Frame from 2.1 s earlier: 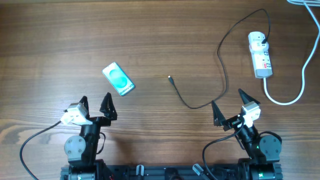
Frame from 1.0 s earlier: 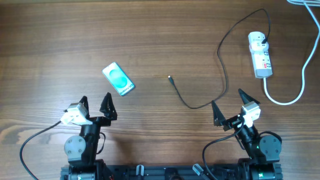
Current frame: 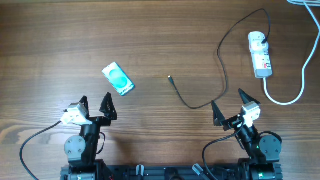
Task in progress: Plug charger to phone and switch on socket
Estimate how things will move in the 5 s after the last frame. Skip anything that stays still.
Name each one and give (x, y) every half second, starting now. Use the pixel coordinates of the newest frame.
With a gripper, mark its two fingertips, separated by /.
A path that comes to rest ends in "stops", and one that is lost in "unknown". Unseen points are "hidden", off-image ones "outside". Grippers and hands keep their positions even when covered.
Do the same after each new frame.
robot's left gripper: (86, 97)/(108, 93) (86, 97)/(108, 93) (85, 97)/(108, 93) (85, 96)/(107, 93) (85, 97)/(107, 93) (87, 91)/(110, 86) (78, 59)/(104, 49) (93, 66)/(113, 56) (92, 84)/(111, 69) (105, 83)/(124, 69) (108, 84)/(126, 71)

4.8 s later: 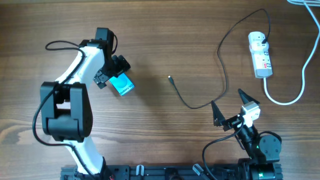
robot's left gripper: (107, 84)/(125, 71) (108, 86)/(125, 75) (105, 84)/(123, 73) (107, 83)/(120, 75) (106, 85)/(122, 75) (106, 85)/(122, 75) (105, 87)/(122, 76) (105, 87)/(123, 76) (105, 87)/(123, 76) (106, 85)/(120, 75) (108, 88)/(123, 78)

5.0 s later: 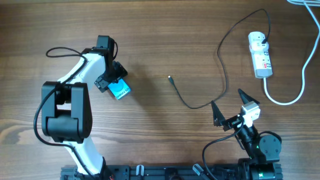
blue-screen smartphone: (115, 82) (115, 83) (118, 84) (119, 75) (118, 82) (121, 82) (121, 82) (121, 82) (121, 82) (119, 85) (117, 87)
robot's left gripper: (108, 88)/(123, 78) (108, 87)/(121, 78) (112, 88)/(124, 78) (112, 80)/(125, 70) (110, 85)/(122, 75) (114, 84)/(127, 75) stops
robot's right gripper: (213, 101)/(238, 90) (213, 101)/(238, 90) (213, 101)/(238, 90) (212, 98)/(234, 88) (202, 101)/(218, 94) (177, 70)/(186, 62) (142, 86)/(147, 73) (130, 93)/(136, 79) (124, 82)/(131, 72) (123, 94)/(126, 85) (125, 89)/(125, 88)

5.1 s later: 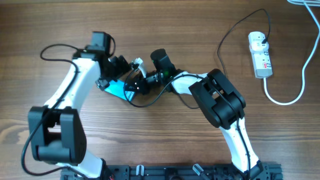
blue-screen smartphone: (117, 88) (119, 72) (121, 56) (121, 49) (120, 46) (117, 49) (114, 51) (126, 49) (140, 55) (148, 58) (130, 54)
robot's left gripper: (110, 83)/(128, 71) (106, 67)/(121, 54) (114, 58)/(124, 50) (111, 51)/(118, 46) (116, 42)/(117, 42) (113, 48)/(114, 48) (112, 48)/(112, 47) (127, 46)/(127, 46) (136, 54)/(136, 54) (145, 53)/(145, 53) (128, 51)/(129, 51)
robot's right gripper: (125, 88)/(125, 87) (136, 56)/(136, 56) (130, 51)/(130, 52) (125, 54)/(125, 55) (125, 52)/(124, 52) (128, 58)/(127, 61) (143, 63)/(142, 66) (156, 52)/(159, 55) (179, 45)/(195, 41) (157, 71)/(163, 67) (171, 76)/(176, 74)

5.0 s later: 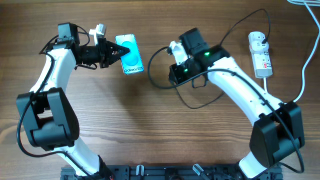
blue-screen smartphone: (130, 54) (132, 57) (132, 57) (133, 52) (134, 50) (134, 50) (134, 51) (134, 51) (134, 51) (135, 42) (137, 32)
black charging cable: (222, 62) (222, 62) (222, 62) (217, 64) (219, 64) (223, 64) (222, 64) (222, 65) (222, 65) (217, 62) (212, 59)
robot's left gripper: (128, 51)/(129, 51) (131, 54)/(132, 54) (131, 54)/(131, 54) (131, 54)/(132, 54) (134, 47)/(134, 46) (134, 47)/(134, 47) (134, 47)/(134, 47) (134, 48)/(134, 47) (134, 48)/(134, 48) (134, 45)/(134, 45) (141, 26)/(141, 25)
robot's right gripper: (171, 76)/(176, 74) (171, 81)/(176, 79) (170, 82)/(175, 79) (173, 87)/(173, 86) (171, 84)/(172, 84) (176, 84)/(177, 84) (171, 90)/(171, 89) (169, 92)/(171, 90) (169, 92)/(169, 92) (160, 80)/(160, 80) (155, 73)/(155, 73)

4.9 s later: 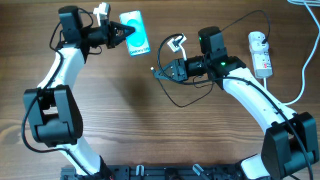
blue-screen smartphone: (135, 33) (142, 30) (150, 28) (154, 28) (154, 28) (150, 23) (146, 19) (142, 22) (141, 21) (139, 17) (139, 16)
black charging cable: (212, 60) (213, 57) (213, 55) (214, 54) (214, 52) (214, 48) (210, 48) (221, 40) (209, 46) stops
robot's left gripper: (135, 30)/(135, 30) (151, 25)/(151, 25) (151, 24)/(150, 24) (153, 25)/(153, 25) (153, 25)/(153, 25) (150, 20)/(150, 20) (146, 17)/(146, 16) (141, 20)/(141, 20) (140, 18)/(140, 18) (138, 15)/(138, 15) (138, 14)/(138, 14)
robot's right gripper: (155, 75)/(155, 75) (156, 67)/(156, 67) (161, 64)/(161, 64) (161, 63)/(161, 63) (161, 56)/(161, 56) (161, 47)/(161, 48) (154, 45)/(154, 45) (169, 33)/(170, 33) (153, 46)/(153, 46) (154, 42)/(154, 42) (155, 41)/(155, 41)

